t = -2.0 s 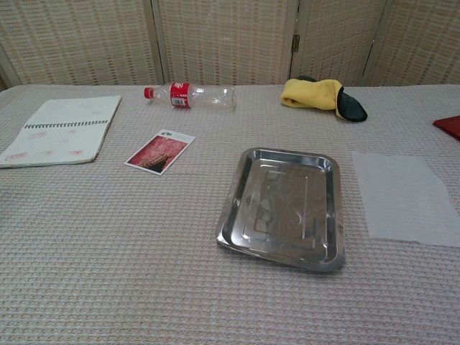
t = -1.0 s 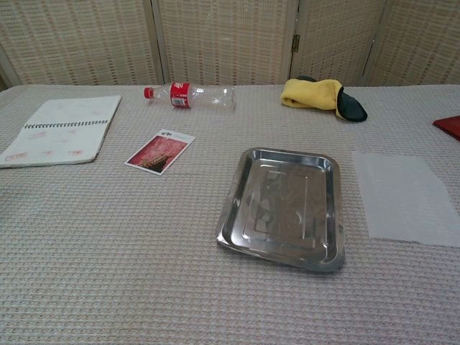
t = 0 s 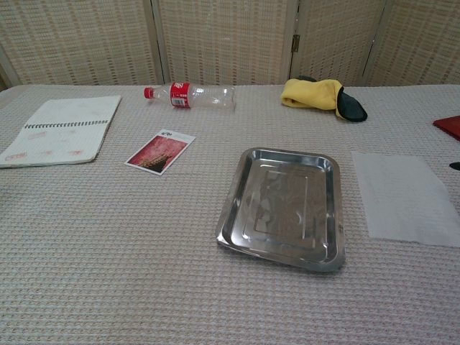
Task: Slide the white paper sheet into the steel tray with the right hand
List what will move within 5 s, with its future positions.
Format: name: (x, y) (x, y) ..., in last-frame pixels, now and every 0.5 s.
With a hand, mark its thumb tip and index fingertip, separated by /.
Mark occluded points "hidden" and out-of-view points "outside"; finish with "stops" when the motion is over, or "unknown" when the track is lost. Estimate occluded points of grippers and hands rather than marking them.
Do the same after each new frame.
white paper sheet: (403, 197) (403, 197) (403, 197) (402, 196) (395, 188) (392, 161) (336, 167) (295, 186) (290, 200) (295, 201) (290, 201)
right robot hand: outside (459, 242)/(455, 223) (459, 239)/(454, 225) (459, 231)/(456, 225) (447, 224)/(444, 215) (444, 172)/(448, 169) (378, 180)/(379, 175) (340, 205)/(338, 197) (334, 222)/(331, 213) (335, 226)/(333, 217) (330, 231)/(318, 212)

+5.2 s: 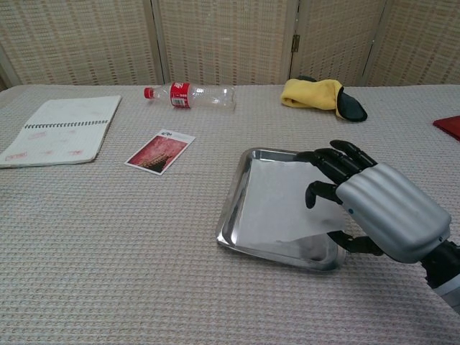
right robot hand: (328, 234)/(310, 208) (325, 238)/(282, 171) (328, 239)/(277, 176) (333, 237)/(282, 181) (327, 239)/(278, 186) (322, 239)/(276, 187) (331, 244)/(281, 192) (344, 244)/(287, 189) (353, 229)/(291, 164) (373, 214)/(310, 144) outside

